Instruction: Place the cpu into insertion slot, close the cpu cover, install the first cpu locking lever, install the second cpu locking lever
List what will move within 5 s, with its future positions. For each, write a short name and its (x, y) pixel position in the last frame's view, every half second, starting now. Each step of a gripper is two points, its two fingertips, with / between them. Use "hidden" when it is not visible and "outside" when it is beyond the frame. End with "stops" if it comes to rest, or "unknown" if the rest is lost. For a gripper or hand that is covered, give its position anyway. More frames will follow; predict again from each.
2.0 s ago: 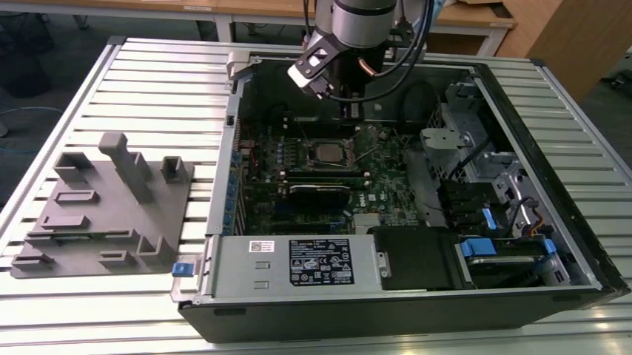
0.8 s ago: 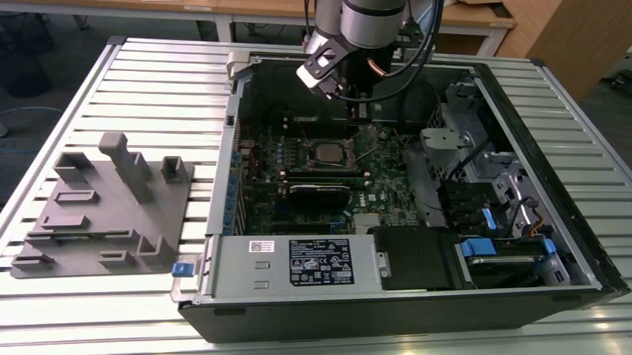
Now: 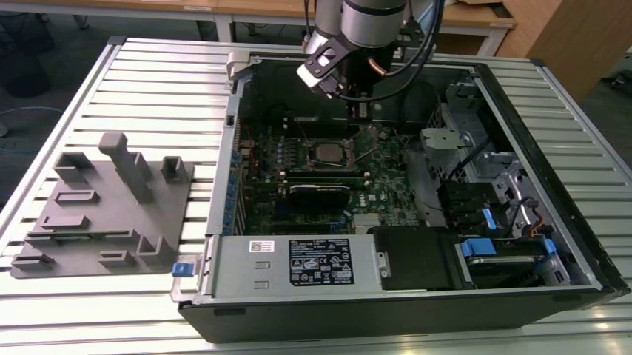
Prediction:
gripper: (351, 139)/(351, 139) (354, 139)/(354, 139) (355, 138)/(355, 138) (355, 138)/(355, 138) (356, 138)/(356, 138) (360, 138)/(360, 138) (360, 138)/(360, 138) (361, 138)/(360, 138) (361, 138)/(361, 138) (364, 138)/(364, 138) (369, 138)/(369, 138)

